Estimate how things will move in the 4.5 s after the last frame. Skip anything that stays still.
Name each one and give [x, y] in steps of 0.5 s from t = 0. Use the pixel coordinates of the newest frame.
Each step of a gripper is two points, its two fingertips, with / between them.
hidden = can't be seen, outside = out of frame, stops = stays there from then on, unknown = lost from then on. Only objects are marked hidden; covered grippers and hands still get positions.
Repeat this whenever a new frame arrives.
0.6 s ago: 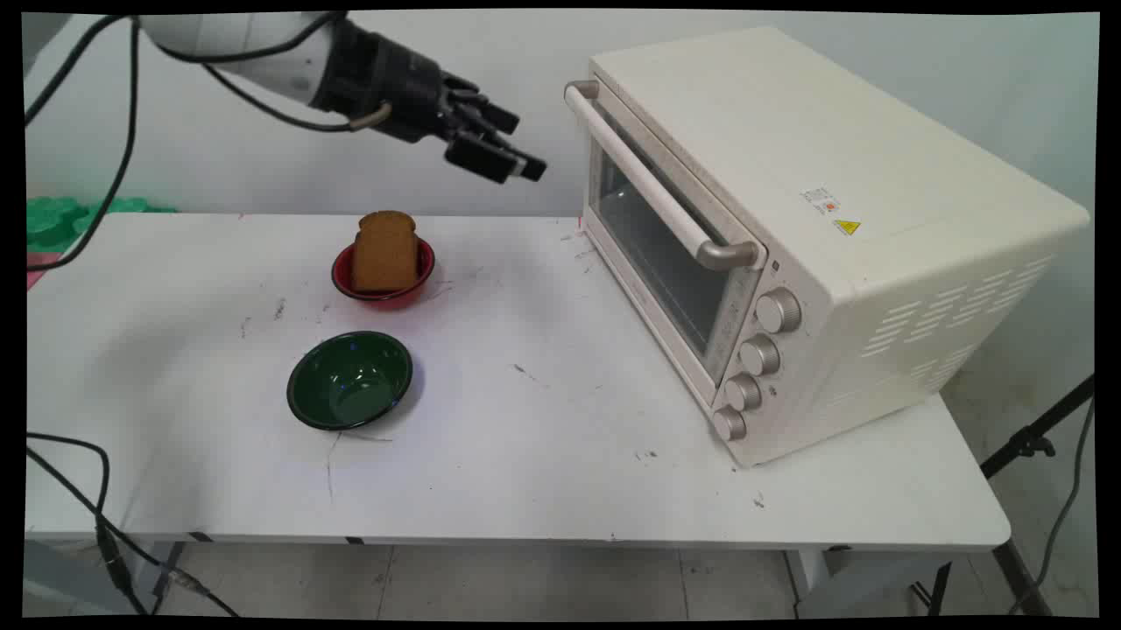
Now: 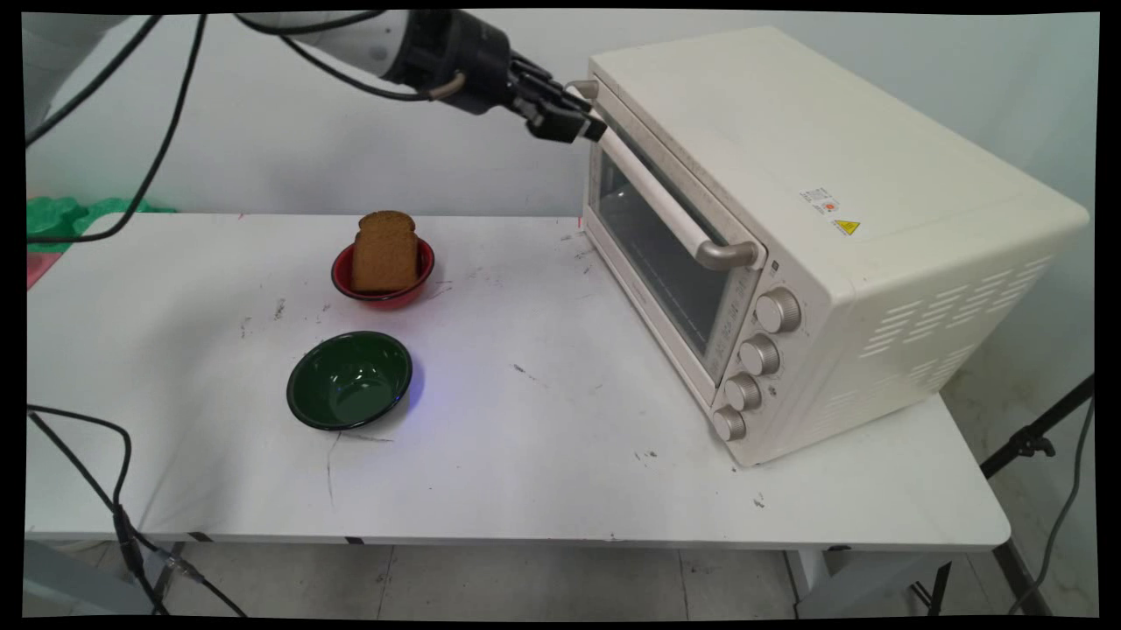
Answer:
toaster oven door: [666, 240] [666, 240] [666, 240] [663, 241] [656, 242] [639, 247] [622, 255] [603, 269] [588, 284] [580, 294]
robot gripper: [603, 133]/[587, 108] [611, 140]/[609, 119] [620, 148]/[632, 130] [620, 158]/[637, 141] [607, 170]/[625, 152] [580, 184]/[599, 166] [552, 202]/[572, 183] [519, 226]/[541, 208] [493, 253]/[516, 236] [482, 268]/[504, 252]

